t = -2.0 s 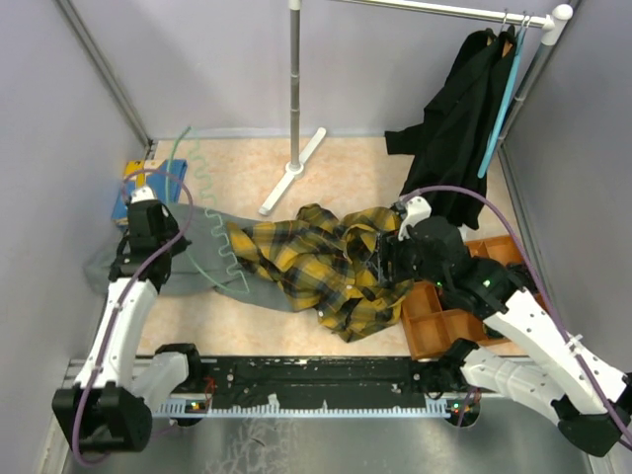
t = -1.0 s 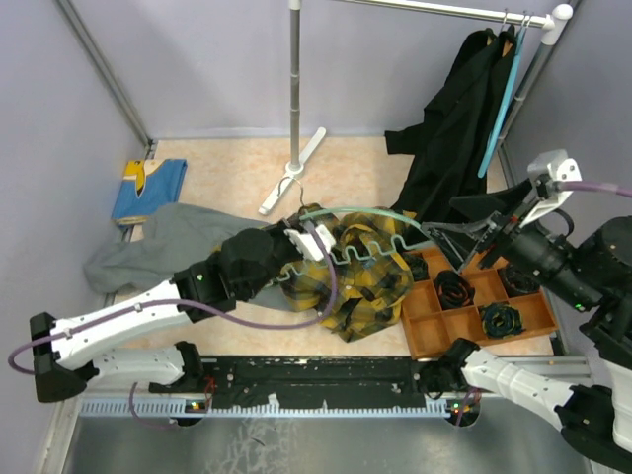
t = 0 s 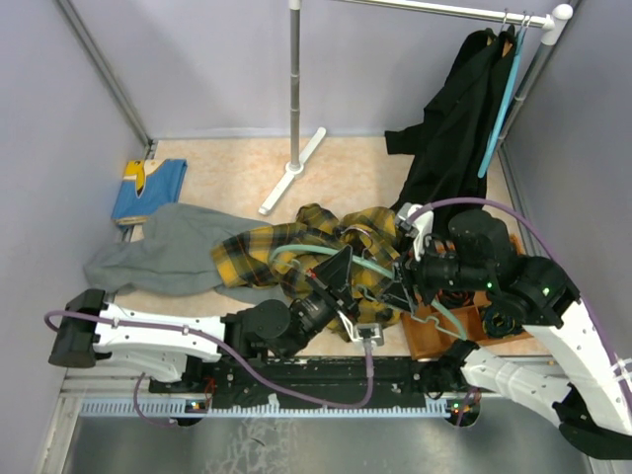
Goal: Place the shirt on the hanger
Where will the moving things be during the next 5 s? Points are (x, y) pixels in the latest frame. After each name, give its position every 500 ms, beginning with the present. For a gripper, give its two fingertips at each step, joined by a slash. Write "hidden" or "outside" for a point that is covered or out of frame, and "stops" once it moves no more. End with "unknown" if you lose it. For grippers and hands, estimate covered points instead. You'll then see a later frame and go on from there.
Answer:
mint green hanger: (370, 288) (377, 297) (383, 292) (406, 258) (444, 232) (462, 238) (459, 249) (455, 259) (425, 277) (394, 269) (371, 233)
yellow plaid shirt: (321, 264) (321, 264) (321, 264) (323, 265) (326, 267) (326, 267) (326, 267) (326, 267) (321, 257) (317, 252) (311, 240)
robot's left gripper: (353, 251)/(353, 251) (362, 261)/(362, 261) (361, 261)/(362, 264) (299, 223)/(327, 250) (304, 208)/(333, 231) (339, 227)/(358, 243) (339, 226)/(355, 240) (335, 224)/(336, 225) (314, 195)/(314, 195) (315, 184)/(315, 185) (315, 157)/(315, 157)
robot's right gripper: (377, 295)/(387, 280) (377, 294)/(384, 280) (379, 286)/(380, 285) (406, 246)/(408, 245) (452, 226)/(454, 225) (476, 241)/(478, 240) (471, 247)/(473, 246) (465, 256)/(467, 255) (435, 273)/(437, 272) (397, 255)/(399, 253) (364, 213)/(366, 212)

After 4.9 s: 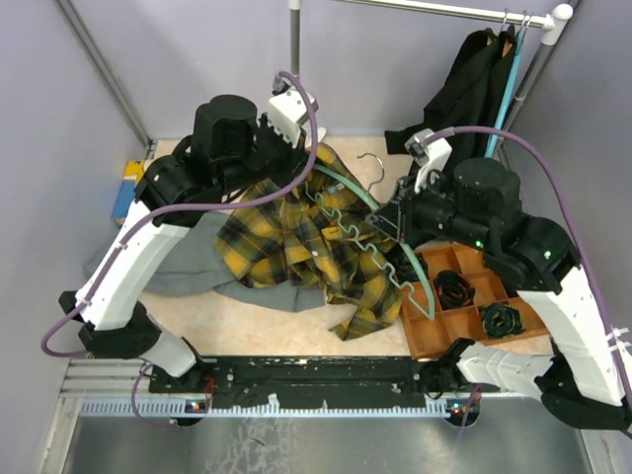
mint green hanger: (373, 234) (382, 201) (379, 207) (360, 231) (349, 218) (340, 193) (336, 176) (336, 168) (339, 160) (336, 190) (331, 241)
yellow plaid shirt: (311, 240) (318, 223) (323, 231) (320, 250) (319, 241) (323, 226) (325, 214) (327, 203) (329, 189) (325, 209) (323, 243)
robot's left gripper: (314, 157)/(314, 158) (319, 151)/(319, 151) (316, 152)/(317, 152) (321, 178)/(322, 178) (319, 165)/(319, 165) (316, 151)/(316, 151) (330, 149)/(330, 149) (338, 163)/(338, 163) (330, 175)/(342, 192) (266, 169)/(291, 207) (280, 166)/(301, 221)
robot's right gripper: (368, 215)/(370, 214) (368, 186)/(369, 185) (361, 187)/(363, 186) (344, 214)/(345, 214) (342, 201)/(343, 201) (348, 178)/(349, 178) (336, 165)/(337, 164) (345, 159)/(346, 159) (357, 156)/(358, 154) (369, 195)/(370, 193) (364, 245)/(365, 243)

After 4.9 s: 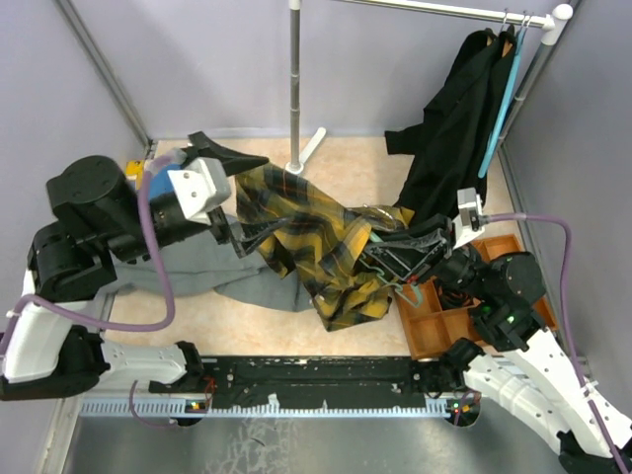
mint green hanger: (331, 237) (332, 270) (331, 282) (331, 284) (331, 286) (323, 289) (303, 271) (308, 231) (310, 232) (309, 229) (306, 234)
yellow plaid shirt: (322, 241) (334, 258) (330, 264) (328, 264) (327, 264) (323, 267) (316, 267) (318, 256) (319, 257) (318, 255) (316, 260)
robot's left gripper: (273, 161)/(296, 216) (315, 216)/(317, 263) (335, 256)/(333, 283) (339, 268)/(337, 284) (337, 271)/(336, 284) (330, 276)/(330, 282) (301, 258)/(303, 263) (293, 225)/(296, 229) (297, 224)/(300, 229) (294, 223)/(297, 227) (278, 231)/(281, 236)
robot's right gripper: (364, 241)/(365, 239) (362, 272)/(362, 270) (358, 282)/(358, 280) (357, 286)/(357, 284) (358, 287)/(358, 285) (376, 274)/(381, 256) (430, 260)/(444, 253) (392, 250)/(402, 250) (372, 237)/(376, 242) (369, 233)/(369, 234) (386, 213)/(386, 213)

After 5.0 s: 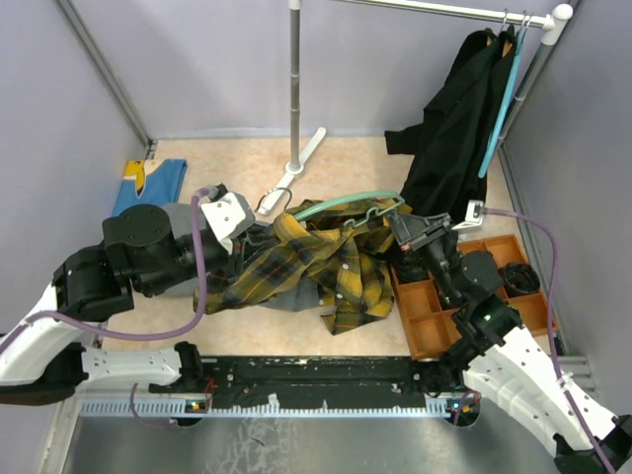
mint green hanger: (306, 235) (312, 233) (318, 231) (322, 228) (327, 225) (327, 229) (329, 234) (329, 237) (326, 235) (321, 211) (320, 143)
yellow plaid shirt: (316, 261) (318, 259) (321, 258) (323, 258) (326, 258) (325, 259) (324, 261) (326, 260) (327, 256) (331, 239) (340, 173)
robot's left gripper: (277, 232)/(280, 237) (280, 233)/(283, 238) (289, 233)/(292, 238) (296, 231)/(299, 236) (300, 231)/(303, 236) (304, 230)/(307, 238) (310, 234)/(312, 239) (316, 240)/(317, 244) (309, 239)/(310, 242) (319, 205)/(322, 209) (300, 128)/(303, 132)
robot's right gripper: (389, 209)/(389, 209) (410, 196)/(410, 196) (428, 189)/(428, 189) (434, 179)/(434, 179) (431, 194)/(431, 194) (428, 198)/(428, 198) (424, 204)/(424, 204) (441, 199)/(441, 199) (432, 196)/(432, 196) (397, 167)/(397, 167) (414, 96)/(414, 96)

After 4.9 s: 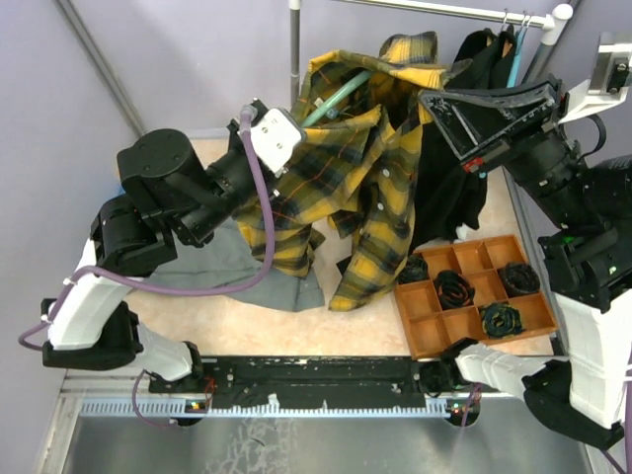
mint green hanger: (321, 133) (314, 221) (270, 242) (262, 182) (270, 167) (278, 161) (278, 171) (270, 188) (284, 242) (293, 252) (292, 233)
yellow plaid shirt: (343, 165) (321, 241) (302, 254) (292, 218) (300, 206) (304, 202) (303, 212) (304, 232) (309, 263) (309, 276) (306, 270)
robot's left gripper: (301, 127)/(304, 131) (305, 215)/(307, 219) (253, 236)/(255, 240) (227, 163)/(230, 167) (233, 162)/(236, 166) (243, 163)/(246, 167) (252, 167)/(255, 171) (246, 179)/(249, 184) (277, 247)/(278, 252) (288, 238)/(290, 243) (288, 220)/(290, 223)
robot's right gripper: (420, 90)/(420, 90) (389, 183)/(400, 175) (409, 226)/(436, 214) (410, 207)/(441, 195) (390, 204)/(420, 177) (343, 190)/(362, 170) (300, 218)/(300, 218) (359, 237)/(378, 218) (429, 239)/(448, 213) (353, 237)/(381, 217) (335, 228)/(360, 215)

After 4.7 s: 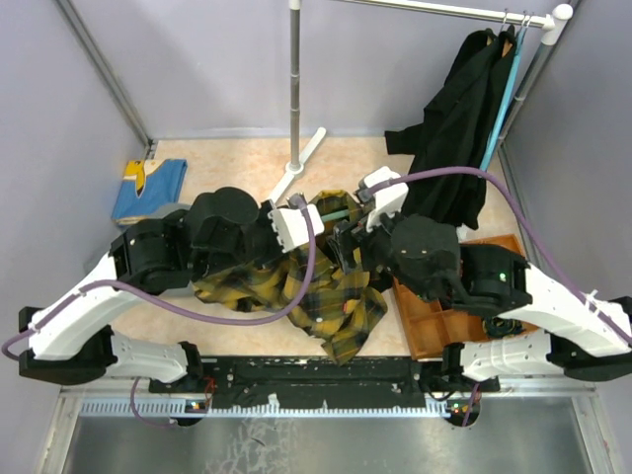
mint green hanger: (294, 236) (289, 230) (284, 224) (289, 247) (297, 284) (299, 294) (312, 279) (333, 251) (328, 260) (325, 278) (323, 282)
yellow plaid shirt: (307, 274) (305, 267) (303, 261) (309, 270) (316, 281) (316, 282) (320, 278) (326, 270) (329, 274) (331, 278) (331, 280)
robot's left gripper: (292, 228)/(293, 232) (283, 212)/(285, 216) (275, 199)/(277, 203) (274, 241)/(275, 246) (289, 280)/(289, 285) (294, 287)/(293, 292) (288, 249)/(292, 285) (212, 199)/(247, 235) (278, 195)/(293, 234) (314, 253)/(315, 285) (307, 267)/(307, 272)
robot's right gripper: (329, 236)/(358, 217) (338, 224)/(339, 224) (308, 243)/(315, 234) (397, 246)/(412, 219) (376, 304)/(382, 273) (358, 320)/(361, 292) (362, 294)/(363, 291) (398, 270)/(399, 268) (388, 281)/(389, 278) (385, 295)/(386, 292) (395, 279)/(403, 257)

